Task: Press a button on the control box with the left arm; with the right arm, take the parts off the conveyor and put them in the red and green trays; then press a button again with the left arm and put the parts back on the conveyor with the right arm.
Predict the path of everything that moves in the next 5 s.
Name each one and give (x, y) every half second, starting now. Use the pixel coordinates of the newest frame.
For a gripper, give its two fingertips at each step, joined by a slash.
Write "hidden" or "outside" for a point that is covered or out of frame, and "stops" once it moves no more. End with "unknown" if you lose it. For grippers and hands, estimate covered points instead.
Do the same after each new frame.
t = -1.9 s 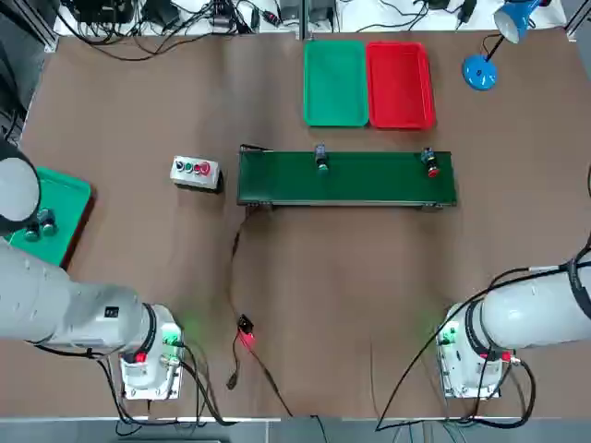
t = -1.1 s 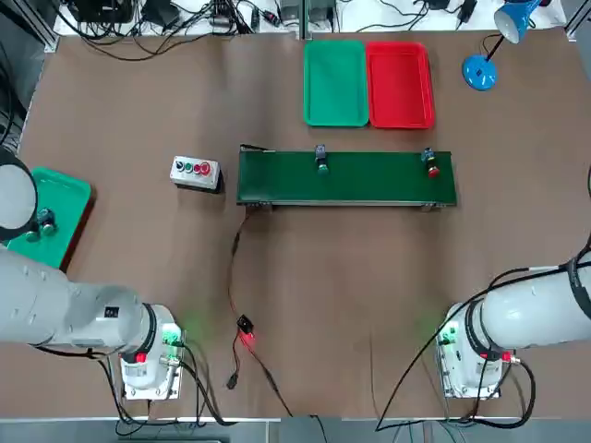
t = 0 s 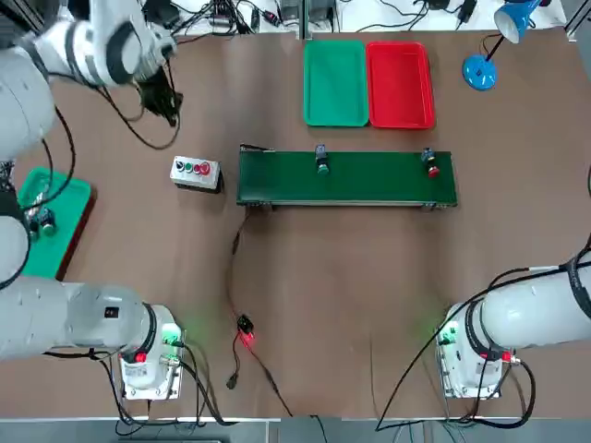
left gripper: (172, 126)/(175, 125) (184, 157)/(187, 156) (192, 169)/(196, 168) (194, 171)/(198, 170) (195, 170)/(199, 169) (195, 170)/(199, 169) (189, 152)/(192, 151) (182, 134)/(186, 133) (177, 120)/(181, 119) outside outside

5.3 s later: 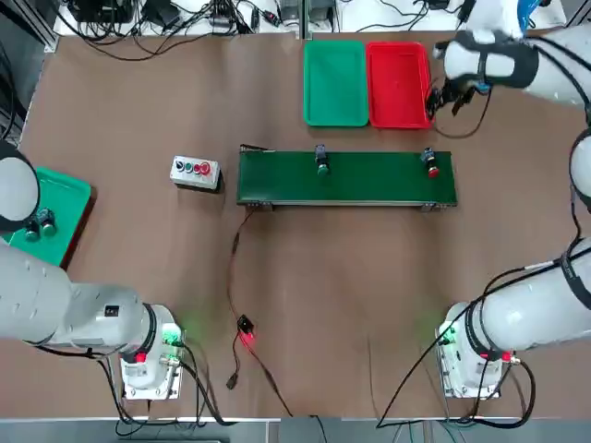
red-capped push-button part: (430, 162) (430, 162) (430, 162) (430, 162) (430, 163) (423, 142) (411, 111) (402, 99) stops
right gripper: (430, 116)/(454, 114) (427, 142)/(450, 138) (421, 151)/(442, 146) (420, 157)/(438, 154) (423, 160)/(435, 158) (417, 139)/(427, 138) (405, 108)/(415, 107) (398, 96)/(407, 95) (396, 95)/(405, 94) (395, 95)/(405, 94) (392, 91)/(406, 91)

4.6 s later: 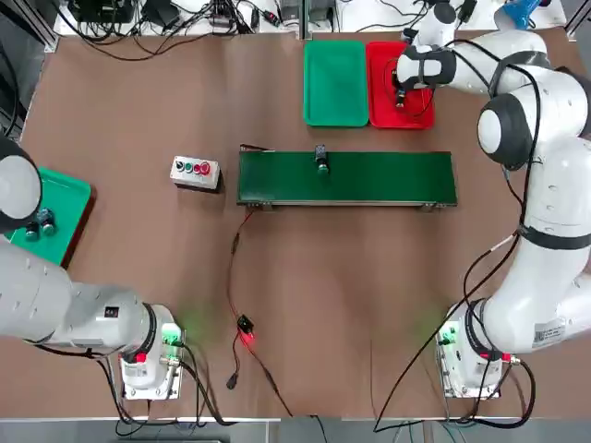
green-capped push-button part: (321, 160) (321, 160) (321, 160) (321, 160) (321, 160) (321, 160) (321, 160) (321, 159) (320, 159) (320, 159) (323, 145)
right gripper: (395, 95)/(405, 94) (391, 90)/(407, 90) (383, 78)/(405, 80) (367, 68)/(394, 71) (338, 94)/(366, 98) (316, 133)/(341, 137) (311, 155)/(331, 157) (313, 158)/(327, 158) (314, 156)/(326, 156) (314, 156)/(325, 156) (318, 142)/(329, 142)

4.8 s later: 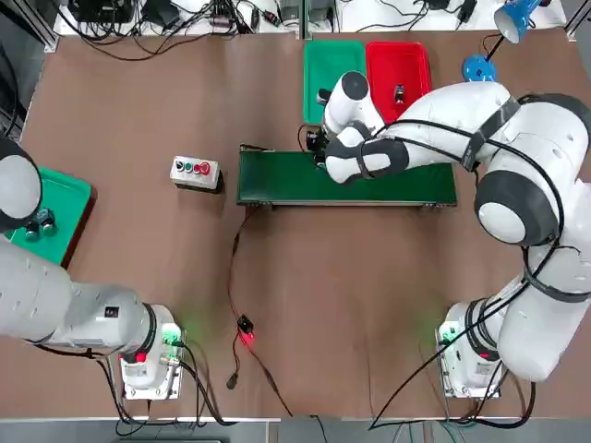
green-capped push-button part: (319, 159) (329, 125) (337, 103) (342, 99) (344, 95) (348, 92) stops
right gripper: (314, 156)/(325, 156) (323, 122)/(334, 122) (332, 100)/(343, 100) (336, 96)/(348, 96) (338, 92)/(349, 92) (343, 90)/(354, 90) (342, 88)/(355, 88) (340, 80)/(359, 82) (352, 63)/(374, 67) (388, 39)/(413, 44) (440, 18)/(464, 22)

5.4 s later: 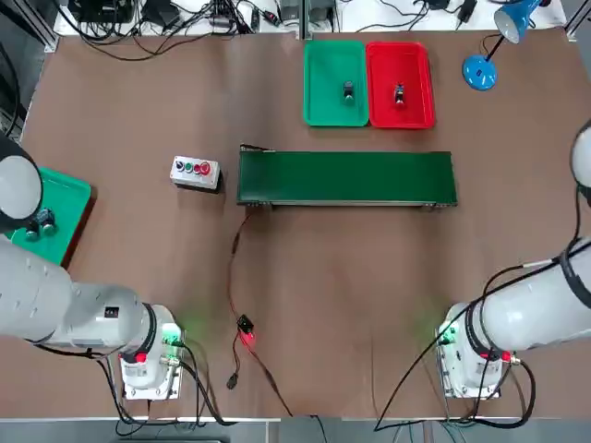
left gripper: outside outside outside (144, 93)/(148, 92) (159, 128)/(163, 127) (173, 157)/(177, 156) (179, 160)/(183, 159) (184, 163)/(187, 162) (185, 167)/(189, 166) (183, 156)/(187, 155) (173, 125)/(177, 124)

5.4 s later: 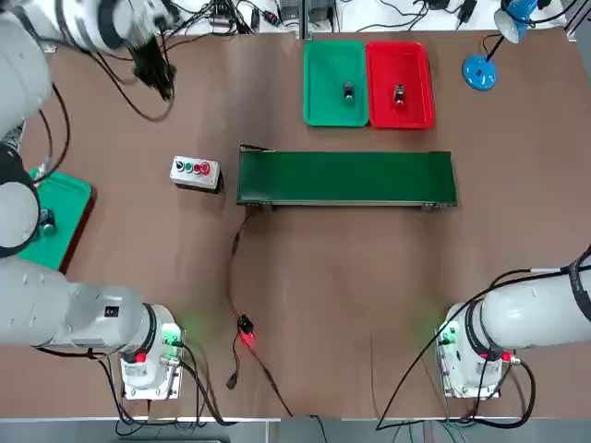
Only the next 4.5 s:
right gripper: outside outside outside outside (410, 47)/(436, 49) (398, 61)/(423, 62) (390, 76)/(413, 77) (391, 85)/(411, 84) (393, 92)/(407, 91) (394, 96)/(405, 95)

